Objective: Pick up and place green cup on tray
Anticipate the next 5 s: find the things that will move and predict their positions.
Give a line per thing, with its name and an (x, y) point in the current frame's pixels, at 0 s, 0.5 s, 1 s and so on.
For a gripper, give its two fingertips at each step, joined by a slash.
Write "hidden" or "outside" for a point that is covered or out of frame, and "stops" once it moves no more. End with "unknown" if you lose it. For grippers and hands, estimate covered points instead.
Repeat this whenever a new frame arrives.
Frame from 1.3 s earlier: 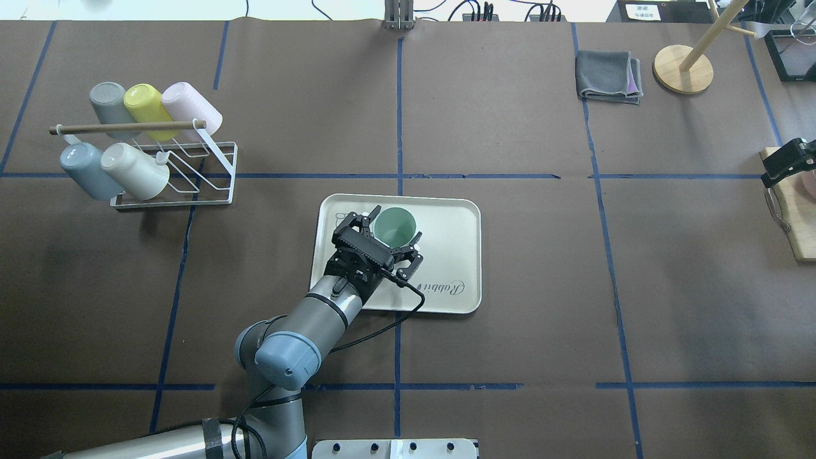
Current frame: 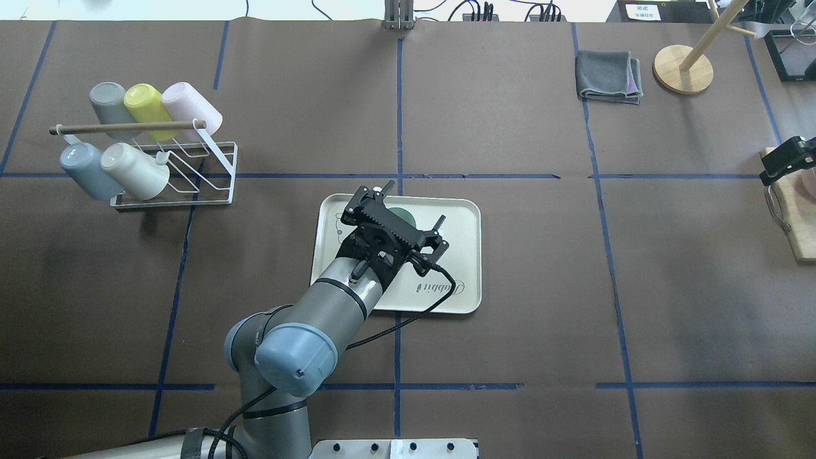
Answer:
robot's left gripper: (393, 187)/(438, 218) (383, 154)/(432, 188) (312, 86)/(364, 121) (158, 24)/(212, 54) outside/(52, 27) outside outside outside outside outside outside
robot's right gripper: (760, 182)/(815, 173) (760, 180)/(815, 172) (763, 175)/outside (768, 171)/outside (769, 170)/outside (776, 167)/outside (786, 164)/outside (803, 158)/outside outside outside outside

